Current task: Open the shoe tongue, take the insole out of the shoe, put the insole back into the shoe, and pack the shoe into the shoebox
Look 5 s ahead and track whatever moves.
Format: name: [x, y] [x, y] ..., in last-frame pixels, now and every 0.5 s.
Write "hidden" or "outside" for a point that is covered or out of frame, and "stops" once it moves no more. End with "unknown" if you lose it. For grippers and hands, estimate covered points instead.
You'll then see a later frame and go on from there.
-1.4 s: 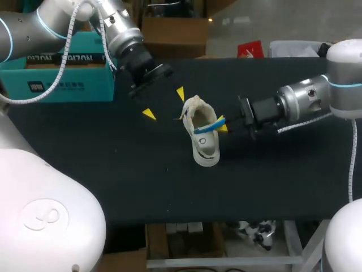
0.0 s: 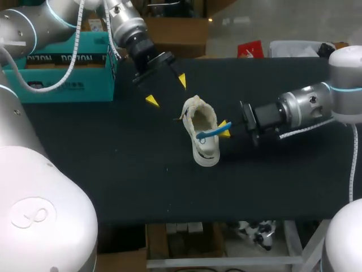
white and blue insole: [212, 133] [209, 134] [207, 136] [205, 137] [206, 139] [206, 139] [206, 139] [206, 140] [206, 140] [205, 138] [205, 137]
robot's left gripper: [170, 92] [171, 106] [171, 109] [173, 116] [179, 123] [185, 127] [195, 128] [197, 128] [198, 127] [196, 125] [196, 124]
robot's right gripper: [220, 133] [218, 130] [218, 131] [213, 135] [216, 133] [215, 133] [213, 133] [214, 134] [216, 137] [215, 139] [213, 139]

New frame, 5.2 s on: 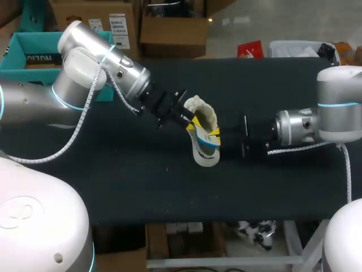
white and blue insole: [206, 137] [204, 136] [203, 136] [202, 136] [203, 137] [203, 137] [203, 137] [203, 137] [202, 137] [200, 136] [198, 136]
robot's left gripper: [196, 124] [197, 126] [198, 126] [195, 127] [196, 128] [196, 129] [197, 127] [195, 130] [195, 133] stops

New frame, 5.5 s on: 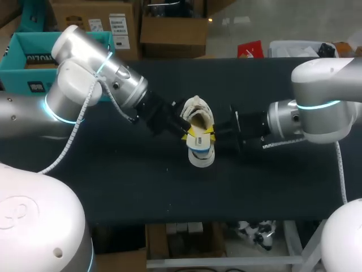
robot's right gripper: [209, 136] [212, 140] [211, 143] [209, 144] [208, 139] [209, 137] [207, 139] [205, 139] [207, 138] [209, 138] [208, 142]

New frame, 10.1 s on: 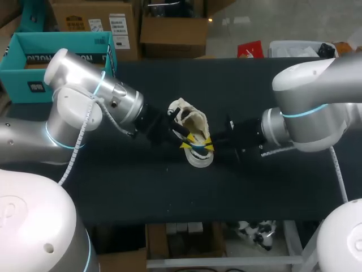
robot's left gripper: [190, 141] [185, 135] [169, 125] [160, 125] [149, 123] [150, 118] [157, 120] stops
robot's right gripper: [208, 146] [208, 147] [209, 148] [205, 146] [197, 145] [199, 148] [202, 148] [201, 151] [198, 150] [210, 136] [216, 129]

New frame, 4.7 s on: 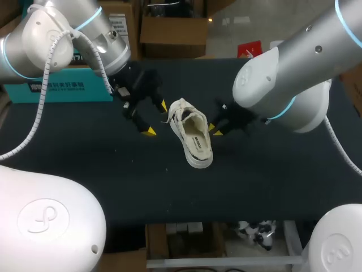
white canvas shoe: [192, 133] [192, 133] [192, 133] [192, 133] [192, 133] [192, 133] [192, 133] [192, 133] [192, 133] [191, 131] [186, 125]
white and blue insole: [195, 137] [195, 137] [195, 137] [195, 137] [195, 137] [195, 137] [195, 137] [195, 137] [195, 137] [193, 136] [185, 130]
robot's left gripper: [158, 119] [159, 115] [158, 118] [156, 122] [159, 124] [164, 124] [168, 127] [169, 122] [180, 119] [183, 123] [183, 125]
robot's right gripper: [215, 131] [221, 127] [233, 117] [245, 113] [250, 111] [257, 112] [262, 109] stops

